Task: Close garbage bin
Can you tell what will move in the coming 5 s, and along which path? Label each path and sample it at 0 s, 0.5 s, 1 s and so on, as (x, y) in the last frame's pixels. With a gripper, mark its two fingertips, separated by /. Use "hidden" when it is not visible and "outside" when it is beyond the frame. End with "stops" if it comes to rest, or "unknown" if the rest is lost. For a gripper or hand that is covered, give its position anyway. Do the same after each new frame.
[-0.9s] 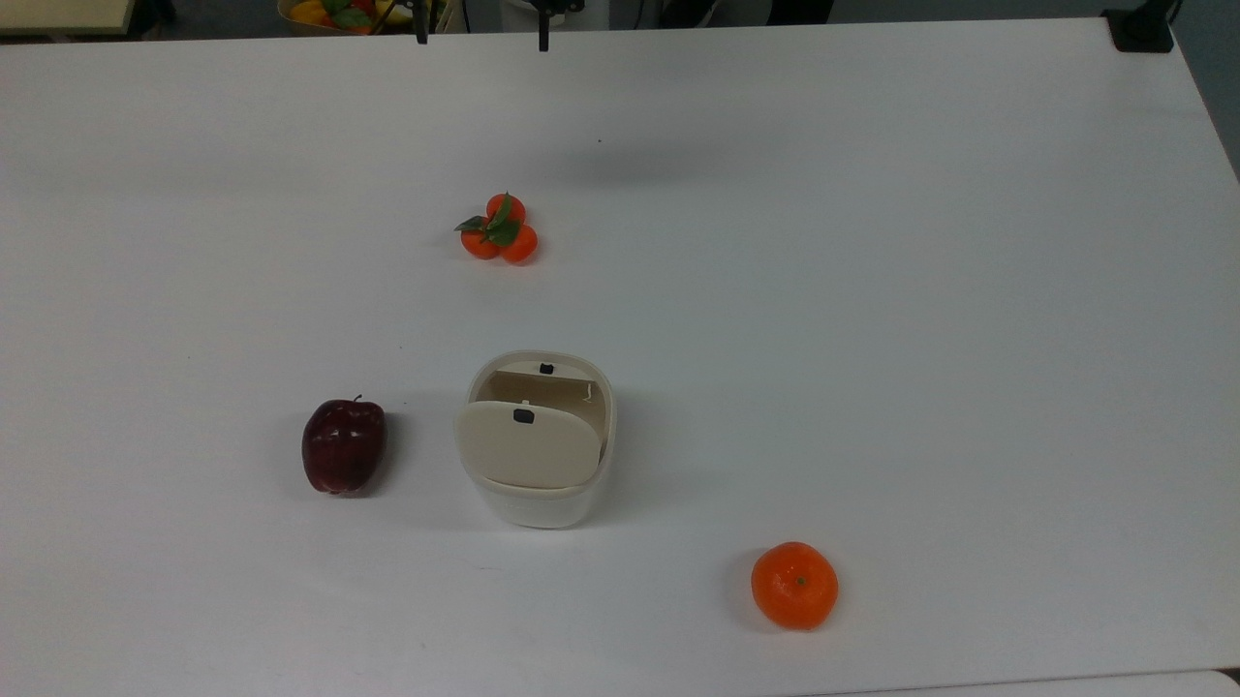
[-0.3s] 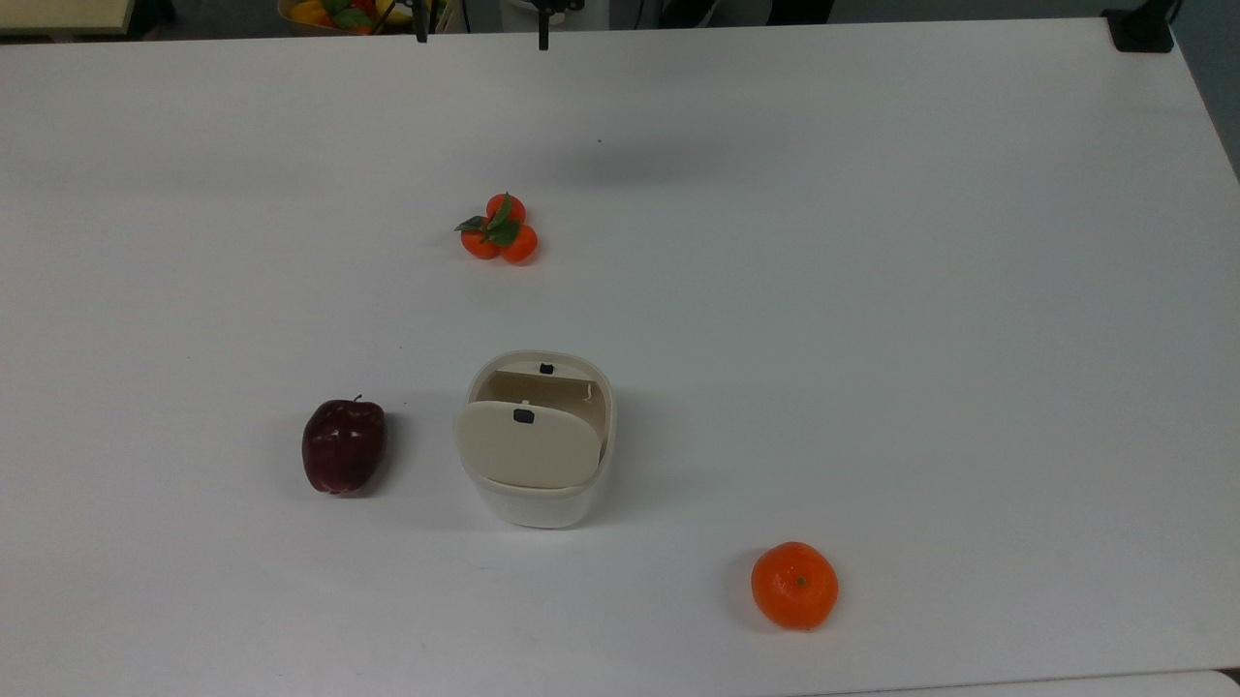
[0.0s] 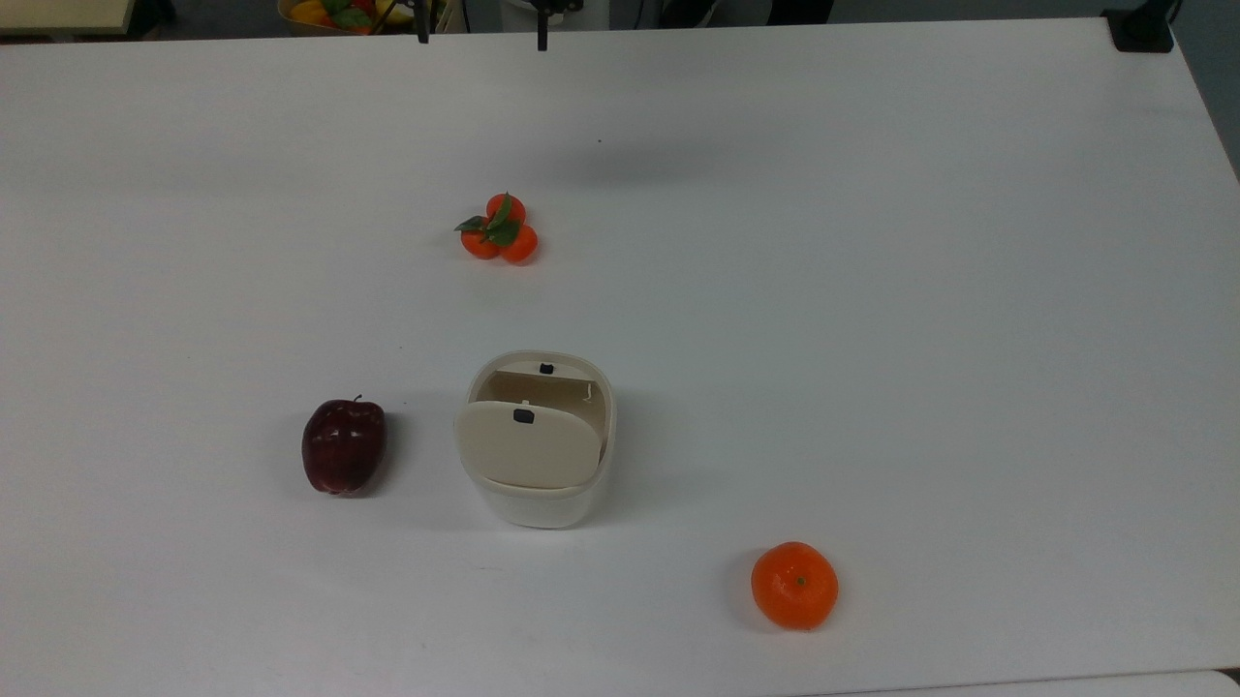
cream garbage bin lid: (529, 443) (529, 443) (529, 443) (529, 443) (529, 443) (529, 443) (529, 443) (530, 437) (533, 426) stops
gripper: (431, 34)/(539, 41) (467, 47)/(506, 50) (486, 51)/(487, 52) (486, 154)/(487, 154) (484, 273)/(486, 273) (475, 380)/(476, 380) (490, 424)/(491, 424) (494, 429)/(495, 429) (503, 404)/(504, 404) (551, 379)/(552, 379) (551, 380)/(552, 380)

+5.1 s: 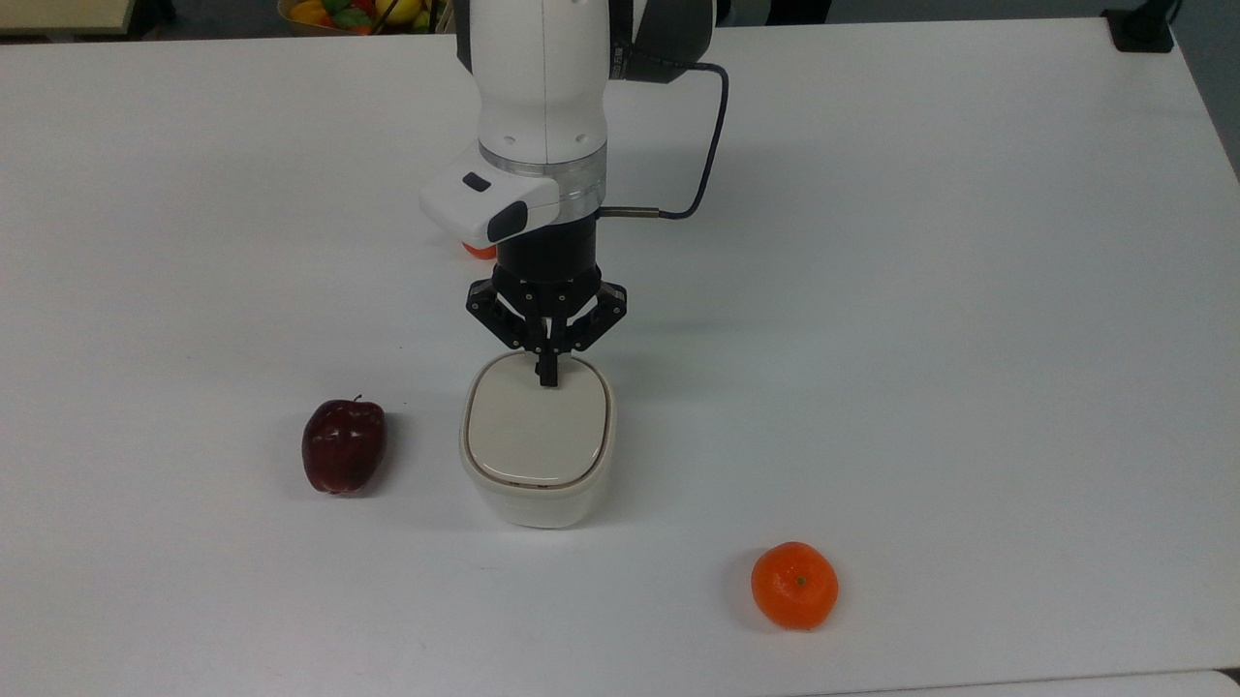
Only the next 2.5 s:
gripper: (549, 381)/(550, 381) (548, 384)/(549, 384) (548, 384)/(549, 384) (548, 382)/(549, 382) (533, 276)/(534, 276) (520, 108)/(521, 108)

